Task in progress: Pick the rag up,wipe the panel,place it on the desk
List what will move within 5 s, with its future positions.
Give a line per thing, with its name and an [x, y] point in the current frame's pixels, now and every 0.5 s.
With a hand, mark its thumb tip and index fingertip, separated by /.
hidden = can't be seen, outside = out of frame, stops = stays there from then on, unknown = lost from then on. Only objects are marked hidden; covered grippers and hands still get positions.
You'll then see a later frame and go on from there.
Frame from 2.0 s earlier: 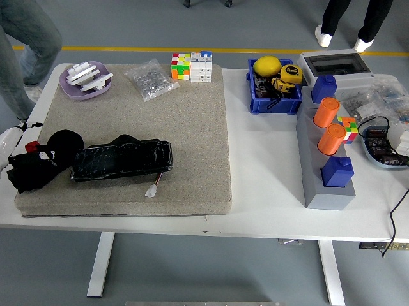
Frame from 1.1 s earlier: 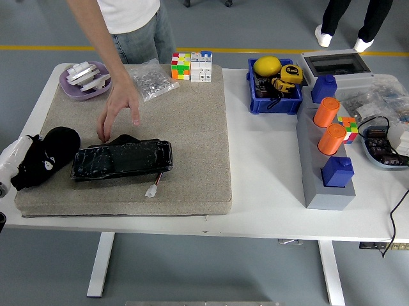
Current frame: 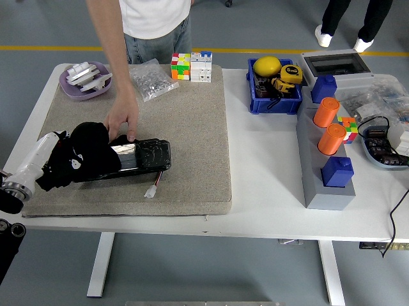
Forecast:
black rag: [78, 157] [95, 156] [120, 157] [148, 164] [157, 167] [131, 159] [107, 157] [83, 157] [73, 157] [90, 158] [125, 161]
white and black robot hand: [82, 162]/[75, 142] [100, 161]/[95, 140] [127, 165]/[125, 143] [154, 173]/[156, 150] [163, 176]/[166, 153] [138, 166]/[137, 145] [112, 163]/[108, 142] [87, 162]/[82, 142] [76, 163]/[71, 142] [95, 164]/[90, 143] [131, 169]/[130, 146]

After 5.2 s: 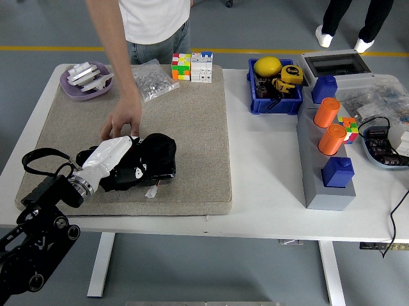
black rag: [139, 163] [159, 169] [155, 167] [132, 162] [106, 159] [83, 159] [77, 158] [94, 157] [125, 157] [152, 169] [145, 167]
white and black robot hand: [146, 171]/[146, 148] [165, 178]/[169, 154] [160, 176]/[164, 152] [137, 171]/[139, 148] [111, 168]/[110, 145] [88, 167]/[85, 144] [82, 166]/[78, 143] [98, 165]/[95, 142] [132, 166]/[132, 143] [158, 178]/[162, 154] [151, 175]/[154, 151]

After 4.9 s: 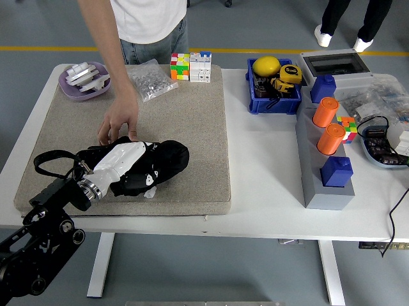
black rag: [151, 168] [122, 159] [99, 157] [71, 159] [41, 150] [41, 155] [47, 158] stops
white and black robot hand: [157, 177]/[161, 153] [128, 168]/[127, 145] [103, 165]/[100, 143] [77, 166]/[73, 144] [51, 157]/[43, 136] [51, 160]/[43, 139] [57, 163]/[49, 136] [56, 153]/[49, 121] [44, 132]/[50, 107] [32, 116]/[52, 102] [34, 108]/[45, 101]
human hand: [133, 140]/[114, 141] [132, 138]/[114, 140] [132, 140]/[113, 140] [131, 140]/[112, 140] [133, 139]/[114, 139] [119, 92]/[107, 95] [112, 26]/[110, 33] [134, 32]/[129, 38] outside outside outside

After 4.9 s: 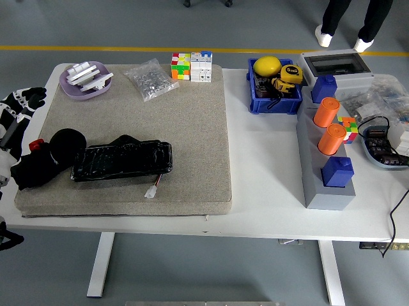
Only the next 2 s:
white and black robot hand: [33, 108]/[45, 102] [37, 105]/[42, 97] [46, 106]/[48, 99] [53, 106]/[55, 99] [56, 107]/[59, 101]

